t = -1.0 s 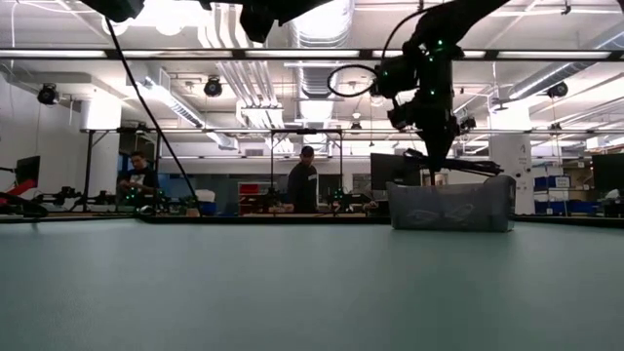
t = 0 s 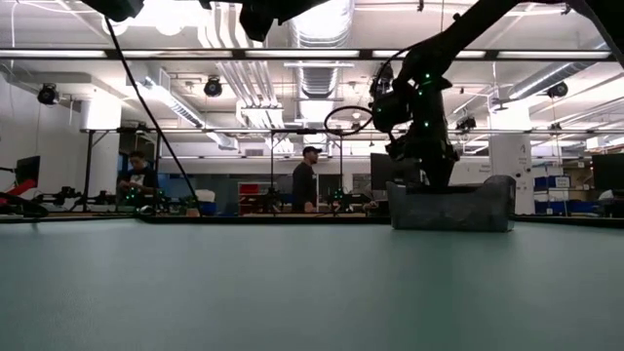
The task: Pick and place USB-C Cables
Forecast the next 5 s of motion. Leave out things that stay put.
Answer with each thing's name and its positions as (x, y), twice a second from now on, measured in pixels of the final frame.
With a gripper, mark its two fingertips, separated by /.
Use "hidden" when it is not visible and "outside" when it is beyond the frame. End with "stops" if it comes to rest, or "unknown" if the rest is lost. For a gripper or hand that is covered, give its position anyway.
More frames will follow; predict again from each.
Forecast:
coiled black USB-C cable: (455, 194) (451, 205) (448, 210) stops
robot's left gripper: outside outside outside outside (322, 1)/outside (239, 52)/(238, 42) (196, 74)/(193, 65) (180, 90)/(178, 83) (176, 99)/(175, 93) (165, 96)/(163, 90) (158, 103)/(155, 98)
robot's right gripper: (441, 200)/(441, 200) (440, 213)/(440, 213) (436, 219)/(436, 219) (435, 218)/(437, 217) (443, 198)/(445, 198) (422, 159)/(422, 160) (432, 138)/(431, 139) (437, 110)/(437, 111) (455, 106)/(455, 106) (472, 93)/(472, 94) (488, 85)/(487, 85)

